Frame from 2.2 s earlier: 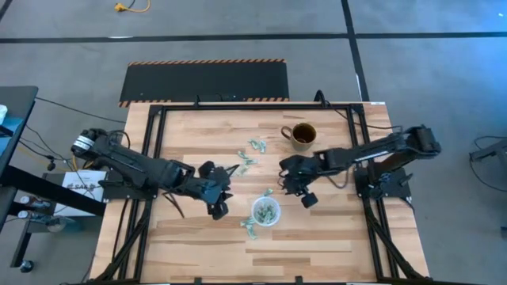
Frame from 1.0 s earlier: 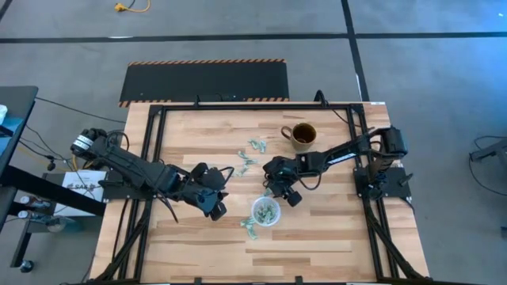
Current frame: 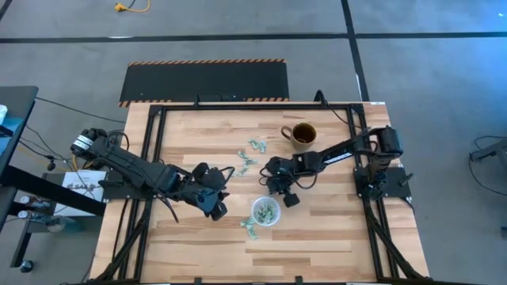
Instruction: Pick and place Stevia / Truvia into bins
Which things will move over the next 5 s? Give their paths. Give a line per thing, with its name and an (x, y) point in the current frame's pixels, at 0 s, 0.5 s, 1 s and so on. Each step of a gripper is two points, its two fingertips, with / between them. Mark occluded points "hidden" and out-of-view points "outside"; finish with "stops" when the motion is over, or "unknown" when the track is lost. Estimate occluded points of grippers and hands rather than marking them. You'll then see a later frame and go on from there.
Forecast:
green sweetener packet: (268, 193) (273, 188) (274, 196) (270, 212) stops
robot's left gripper: (227, 188)/(229, 193) (227, 188)/(229, 194) (228, 183)/(230, 189) (229, 182)/(230, 188) (231, 195)/(233, 201) (236, 209)/(237, 218) (243, 213)/(244, 229) (245, 217)/(247, 232) (246, 223)/(246, 228) (246, 224)/(246, 224) (244, 217)/(244, 217)
robot's right gripper: (270, 191)/(270, 191) (277, 174)/(277, 173) (275, 199)/(275, 199) (269, 213)/(268, 210) (267, 209)/(266, 202) (278, 191)/(278, 185) (283, 187)/(284, 181) stops

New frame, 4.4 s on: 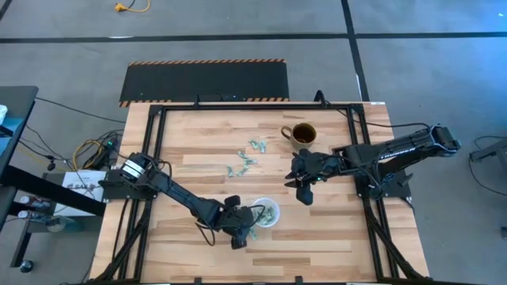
robot's left gripper: (246, 224)/(246, 225) (245, 218)/(245, 218) (251, 212)/(251, 212) (257, 218)/(257, 219) (257, 213)/(257, 222) (241, 221)/(246, 227) (257, 236)/(261, 241) (249, 228)/(255, 234) (247, 232)/(253, 237) (249, 225)/(255, 231) (249, 227)/(255, 233)

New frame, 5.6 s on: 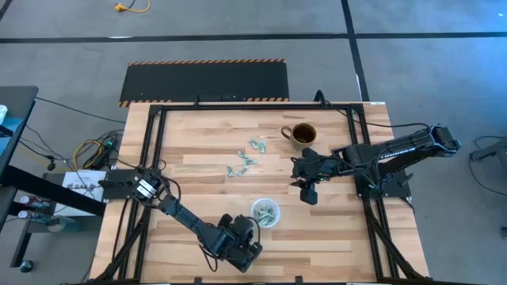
robot's left gripper: (252, 231)/(252, 231) (251, 228)/(251, 228) (268, 208)/(268, 208) (266, 211)/(266, 212) (258, 194)/(261, 199) (238, 173)/(240, 178) (237, 163)/(238, 167) (223, 158)/(225, 163) stops
robot's right gripper: (290, 184)/(291, 178) (290, 184)/(291, 178) (290, 184)/(291, 178) (290, 184)/(291, 178) (287, 182)/(288, 175) (278, 162)/(279, 156) (273, 149)/(274, 144) (266, 151)/(264, 146) (268, 151)/(267, 146) (260, 146)/(261, 137) (258, 147)/(259, 137)

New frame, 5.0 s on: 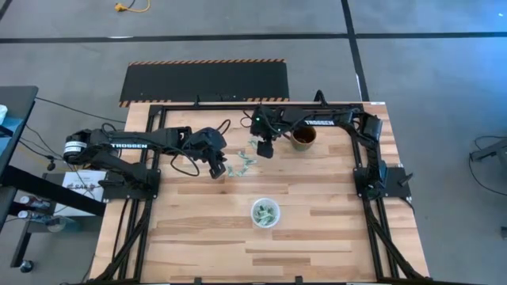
robot's left gripper: (225, 155)/(227, 159) (226, 154)/(228, 158) (227, 154)/(229, 158) (227, 152)/(229, 156) (227, 151)/(229, 155) (227, 148)/(229, 152) (226, 145)/(228, 148) (227, 147)/(229, 151) (227, 153)/(229, 160) (226, 158)/(226, 169) (230, 165)/(224, 175)
robot's right gripper: (258, 147)/(259, 137) (258, 149)/(261, 140) (258, 151)/(262, 143) (261, 148)/(261, 147) (264, 143)/(264, 143) (271, 168)/(270, 167) (271, 199)/(270, 199) (272, 210)/(269, 206) (272, 196)/(268, 189) (282, 167)/(280, 162) (281, 164)/(280, 160)

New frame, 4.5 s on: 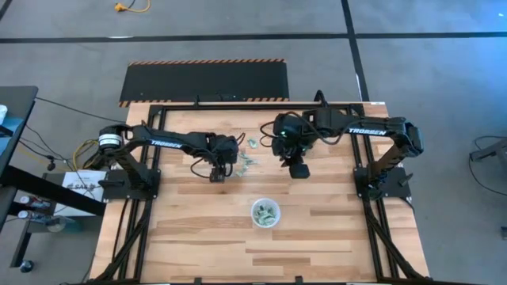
green sweetener packet: (231, 171) hidden hidden hidden hidden (259, 182) (266, 202) (270, 214) stops
robot's left gripper: (226, 158)/(226, 169) (230, 165)/(224, 175) (233, 167)/(227, 176) (231, 173)/(230, 174) (235, 172)/(235, 172) (264, 182)/(264, 182) (265, 202)/(265, 202) (271, 212)/(271, 212) (269, 203)/(268, 209) (237, 171)/(238, 177) (212, 159)/(214, 164)
robot's right gripper: (282, 167)/(280, 162) (281, 164)/(280, 160) (281, 159)/(280, 155) (282, 159)/(281, 155) (284, 158)/(283, 154) (285, 148)/(285, 145) (284, 129)/(285, 126) (283, 128)/(283, 124) (280, 126)/(280, 123) (264, 116)/(265, 113) (253, 130)/(256, 125)

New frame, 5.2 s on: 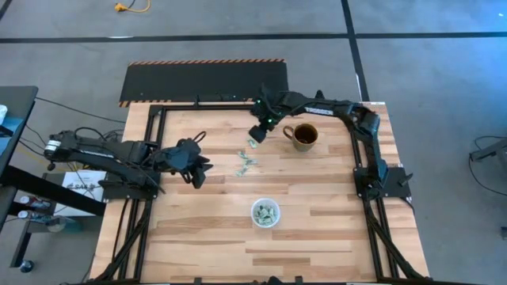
green sweetener packet: (252, 143) hidden hidden hidden hidden hidden hidden (257, 162) (265, 195) (267, 206) (267, 209)
robot's left gripper: (210, 161)/(213, 165) (209, 158)/(212, 163) (209, 159)/(212, 164) (209, 160)/(212, 165) (209, 159)/(212, 164) (209, 157)/(212, 162) (211, 155)/(214, 160) (211, 153)/(214, 158) (210, 146)/(213, 151) (210, 146)/(213, 151) (228, 155)/(230, 160)
robot's right gripper: (253, 137)/(257, 132) (251, 139)/(256, 134) (247, 146)/(252, 141) (255, 147)/(261, 143) (253, 147)/(257, 143) (256, 146)/(256, 146) (259, 146)/(259, 146) (265, 159)/(265, 159) (271, 193)/(271, 193) (273, 202)/(271, 199) (272, 182)/(271, 179)

